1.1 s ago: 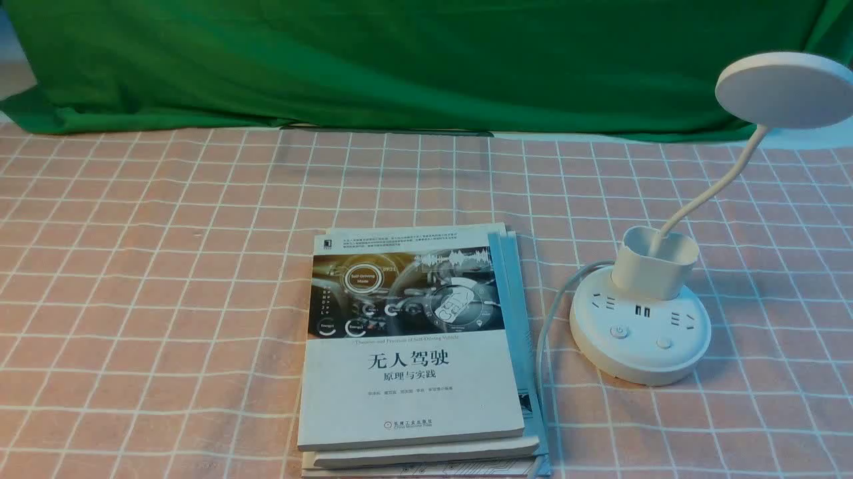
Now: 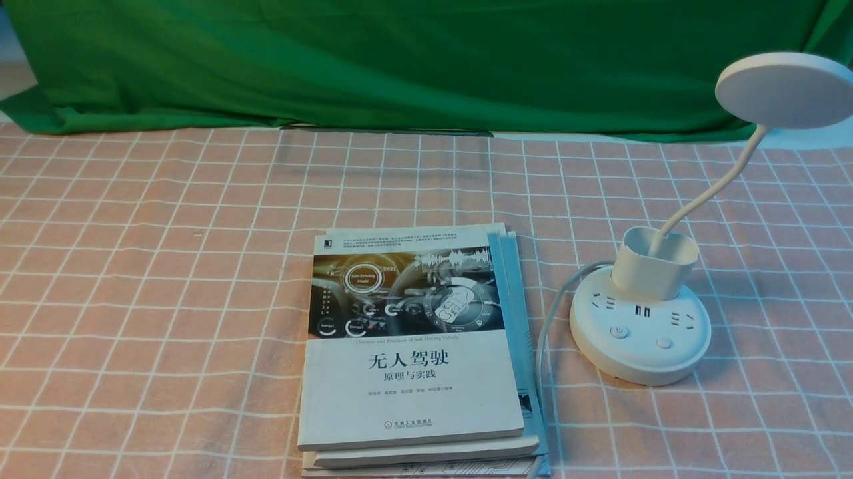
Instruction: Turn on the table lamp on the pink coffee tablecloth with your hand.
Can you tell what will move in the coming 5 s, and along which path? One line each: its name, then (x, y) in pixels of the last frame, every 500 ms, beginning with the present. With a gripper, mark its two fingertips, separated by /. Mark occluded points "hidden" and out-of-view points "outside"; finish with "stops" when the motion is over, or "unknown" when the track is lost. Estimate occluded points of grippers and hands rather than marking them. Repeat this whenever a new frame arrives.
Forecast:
black robot gripper: outside outside outside (732, 378)/(721, 349) (678, 372)/(669, 350) (646, 367)/(637, 348) (645, 363)/(636, 344) outside outside outside outside

